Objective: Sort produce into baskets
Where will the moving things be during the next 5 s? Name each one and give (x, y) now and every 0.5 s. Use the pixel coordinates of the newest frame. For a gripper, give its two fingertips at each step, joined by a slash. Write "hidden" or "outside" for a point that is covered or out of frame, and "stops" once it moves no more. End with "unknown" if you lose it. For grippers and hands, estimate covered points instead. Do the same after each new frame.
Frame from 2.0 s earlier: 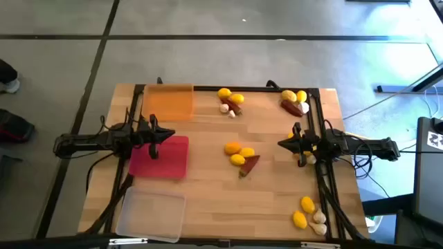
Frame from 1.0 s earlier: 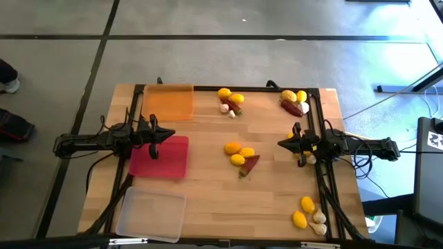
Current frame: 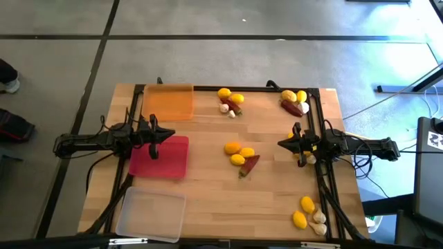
robot's left gripper: (175, 132)/(175, 132) (172, 129)/(172, 129) (171, 124)/(171, 124) (170, 117)/(170, 117) (182, 122)/(182, 123) (184, 111)/(186, 117) (183, 109)/(186, 118) (199, 109)/(202, 121) (220, 117)/(224, 128) (229, 123)/(233, 134) (233, 135)/(234, 146)
robot's right gripper: (278, 143)/(278, 143) (278, 143)/(278, 142) (284, 123)/(284, 123) (283, 122)/(283, 122) (282, 124)/(282, 124) (281, 127)/(281, 127) stops

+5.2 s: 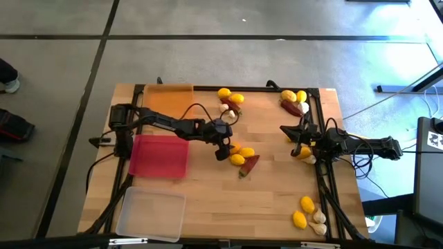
orange-yellow lemon: (233, 148) (233, 148) (232, 145) (227, 138) (224, 133) hidden hidden hidden hidden hidden (151, 109)
robot's left gripper: (231, 137)/(234, 147) (231, 141)/(232, 151) (231, 142)/(232, 151) (229, 139)/(230, 147) (215, 118)/(217, 127) (186, 97)/(193, 103) (172, 99)/(179, 103) (159, 101)/(166, 105) (148, 102)/(156, 105) (144, 105)/(153, 109) (145, 104)/(155, 109)

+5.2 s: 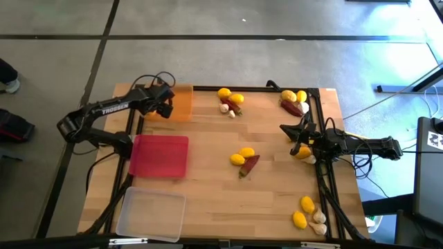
yellow lemon: (237, 160) (237, 160) (237, 160) (237, 160) (237, 160) (237, 160) (237, 160) (237, 161) (235, 158) (229, 145) (203, 110)
robot's left gripper: (149, 100)/(159, 105) (172, 95)/(182, 102) (205, 114)/(209, 123) (224, 139)/(223, 150) (228, 148)/(226, 159) (232, 149)/(229, 160) (237, 153)/(234, 163) (236, 157)/(234, 166) (235, 158)/(234, 164) (227, 142)/(227, 150) (202, 104)/(205, 111)

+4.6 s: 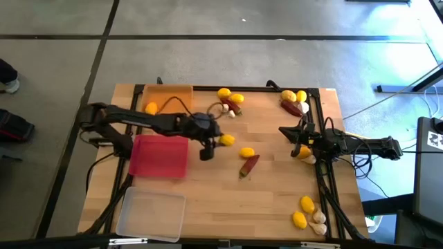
yellow lemon: (227, 140) (196, 102) hidden (170, 92) (170, 95) (171, 98) (171, 101) (168, 105) (165, 110) hidden hidden
robot's left gripper: (224, 136)/(224, 144) (195, 97)/(199, 104) (161, 87)/(168, 91) (158, 91)/(165, 94) (157, 101)/(163, 105) (157, 105)/(163, 108) (157, 105)/(163, 109) (158, 104)/(166, 110) (174, 93)/(182, 100) (199, 98)/(204, 108) (209, 110)/(213, 120)

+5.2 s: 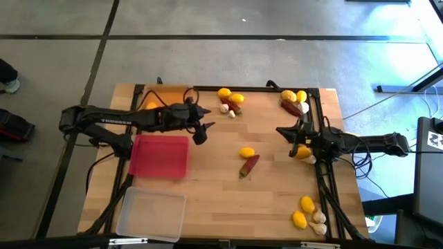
yellow lemon: (246, 152) (246, 152) (246, 152) (246, 152) (245, 151) (241, 148) (241, 148) (242, 148) (242, 147) (241, 143) (236, 139)
robot's left gripper: (211, 112)/(215, 123) (213, 115)/(217, 125) (214, 117)/(218, 128) (216, 129)/(219, 140) (219, 134)/(222, 144) (219, 134)/(222, 144) (219, 134)/(222, 144) (219, 134)/(222, 144) (219, 133)/(222, 143) (219, 134)/(222, 145) (225, 134)/(227, 145)
robot's right gripper: (276, 129)/(276, 129) (267, 132)/(267, 131) (256, 143)/(257, 141) (251, 153)/(252, 144) (248, 157)/(248, 148) (247, 153)/(247, 146) (242, 153)/(243, 142) (240, 153)/(242, 142) (242, 151)/(243, 143) (241, 145)/(242, 139) (236, 143)/(237, 136)

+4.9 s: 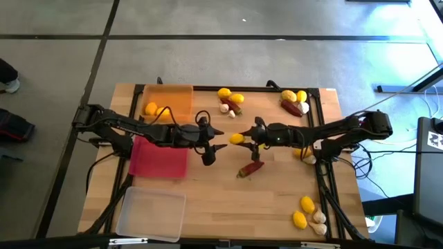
yellow lemon: (237, 139) (234, 141) (234, 142) (227, 136) (216, 128) (202, 120) (189, 112) (178, 106) (177, 107) (177, 107) (173, 115)
robot's left gripper: (224, 134)/(227, 145) (231, 136)/(232, 148) (233, 139)/(233, 147) (231, 138)/(232, 145) (211, 120)/(214, 127) (182, 103)/(187, 107) (169, 103)/(175, 106) (170, 110)/(175, 113) (169, 110)/(176, 115) (168, 107)/(176, 113) (183, 102)/(190, 110)
robot's right gripper: (237, 142)/(237, 136) (234, 144)/(235, 137) (235, 144)/(235, 137) (236, 146)/(236, 134) (250, 142)/(253, 131) stops

